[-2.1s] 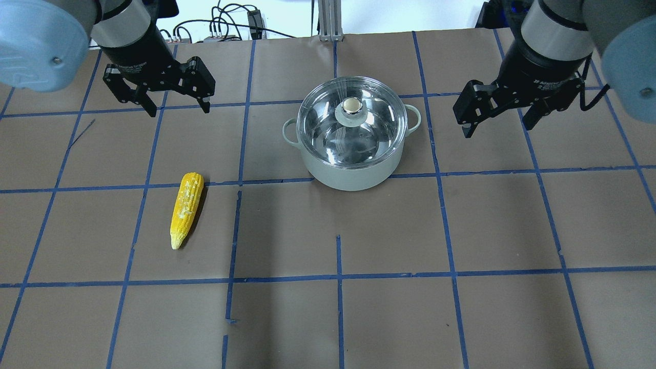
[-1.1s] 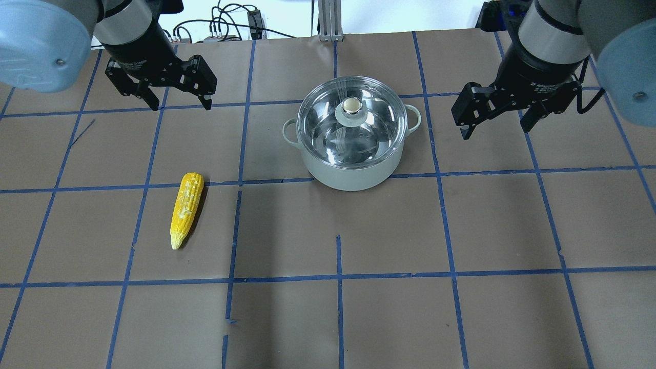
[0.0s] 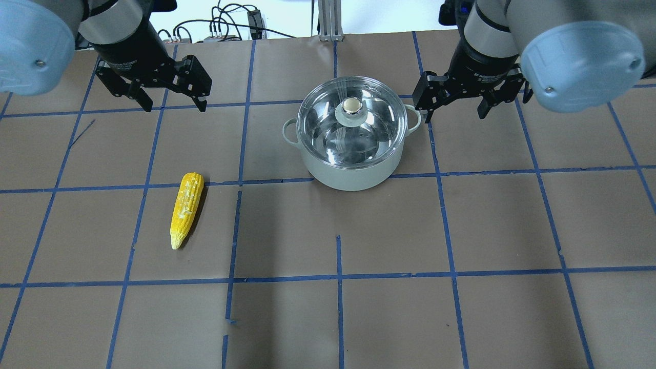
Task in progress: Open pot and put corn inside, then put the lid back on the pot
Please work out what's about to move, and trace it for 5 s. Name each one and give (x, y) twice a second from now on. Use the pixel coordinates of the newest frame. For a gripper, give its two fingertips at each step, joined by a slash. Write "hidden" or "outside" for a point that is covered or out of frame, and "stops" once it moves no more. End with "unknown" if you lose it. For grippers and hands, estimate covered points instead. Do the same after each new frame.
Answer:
glass pot lid: (352, 122) (352, 122) (352, 122) (352, 122) (352, 122) (352, 122) (352, 122) (352, 122) (352, 113) (386, 94) (434, 84)
robot's right gripper: (427, 120)/(478, 117) (392, 108)/(441, 105) (359, 107)/(405, 105) (343, 111)/(386, 109) (339, 112)/(380, 109) (333, 109)/(374, 106) (336, 111)/(371, 109) (342, 111)/(363, 110) (342, 103)/(364, 102) (373, 77)/(398, 75) (428, 58)/(457, 57)

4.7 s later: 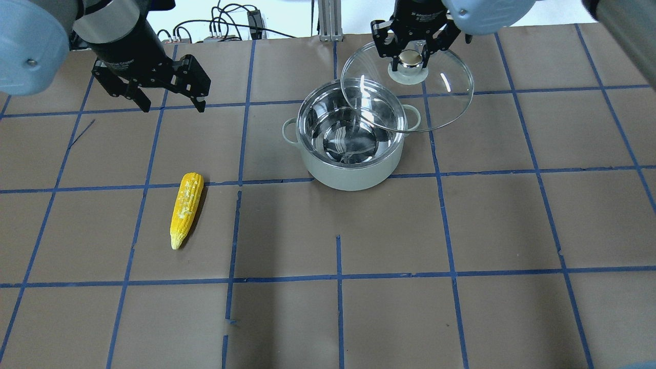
glass pot lid: (407, 84) (453, 84) (500, 85) (523, 86) (523, 86) (523, 90) (522, 103) (518, 115) (515, 108) (513, 102) (511, 101)
robot's left gripper: (151, 108)/(201, 107) (139, 123)/(185, 127) (145, 160)/(186, 165) (155, 185)/(193, 189) (154, 205)/(191, 209) (164, 209)/(199, 213) (165, 205)/(199, 210) (165, 202)/(198, 207) (167, 202)/(200, 207) (173, 201)/(203, 205) (180, 195)/(191, 197)
robot's right gripper: (396, 68)/(423, 65) (460, 56)/(491, 55) (504, 60)/(538, 59) (512, 64)/(549, 64) (510, 60)/(545, 60) (510, 60)/(546, 60) (508, 78)/(543, 78) (504, 93)/(539, 92) (503, 88)/(537, 87) (501, 78)/(534, 77) (500, 79)/(533, 79)

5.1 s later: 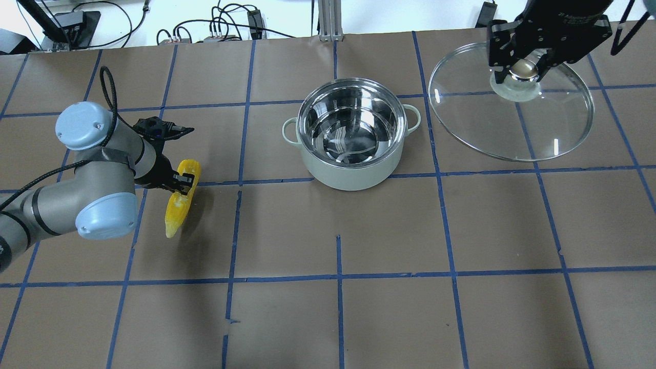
glass pot lid: (510, 101) (510, 101) (508, 105) (507, 106) (506, 107) (506, 107) (506, 108) (500, 106) (457, 108) (396, 118) (373, 123)
yellow corn cob: (181, 198) (175, 179) (211, 167) (264, 143) (322, 115) (342, 111) (350, 122) (345, 132) stops
robot's left gripper: (179, 191)/(186, 192) (169, 172)/(178, 173) (205, 156)/(213, 156) (254, 133)/(262, 133) (314, 97)/(321, 96) (343, 89)/(349, 89) (330, 100)/(358, 99) (287, 83)/(327, 84) (196, 75)/(238, 77) (152, 92)/(197, 94) (137, 109)/(185, 112)
robot's right gripper: (500, 79)/(533, 79) (498, 80)/(532, 79) (496, 83)/(529, 83) (495, 84)/(528, 84) (495, 85)/(528, 84) (495, 86)/(528, 85) (495, 86)/(528, 85) (493, 85)/(526, 84) (452, 87)/(482, 88) (383, 101)/(410, 101) (360, 107)/(385, 108)

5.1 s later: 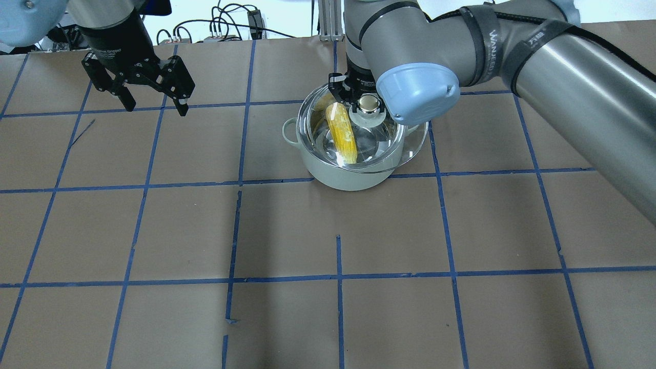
glass pot lid: (368, 124) (358, 127) (352, 130) (351, 131) (349, 129) (344, 124) (344, 122) (346, 121) stops
robot's left gripper: (134, 109)/(183, 112) (133, 106)/(182, 110) (137, 105)/(186, 108) (145, 122)/(193, 124) (153, 122)/(200, 124) (158, 122)/(204, 124) (159, 121)/(205, 123) (158, 121)/(204, 122) (151, 119)/(199, 119) stops
robot's right gripper: (357, 109)/(381, 109) (348, 115)/(371, 115) (342, 118)/(365, 118) (342, 121)/(364, 120) (339, 116)/(361, 116) (333, 110)/(355, 110) (335, 110)/(357, 109) (337, 108)/(359, 108) stops

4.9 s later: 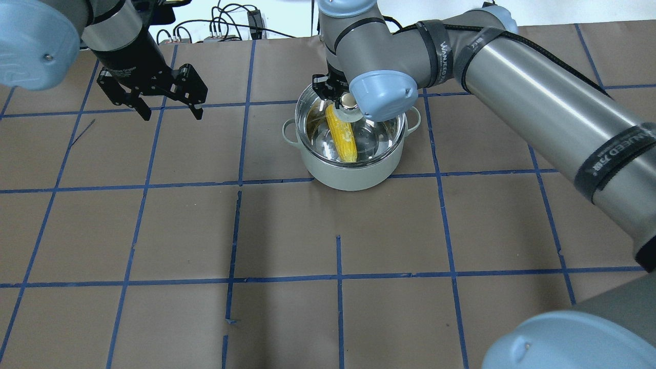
robot's right gripper: (340, 106)/(362, 106) (342, 106)/(364, 106) (342, 108)/(364, 107) (342, 108)/(364, 108) (343, 110)/(364, 110) (342, 111)/(364, 110) (338, 110)/(368, 110) (342, 97)/(382, 96) (383, 71)/(430, 68) (449, 68)/(502, 61) (462, 97)/(516, 92)

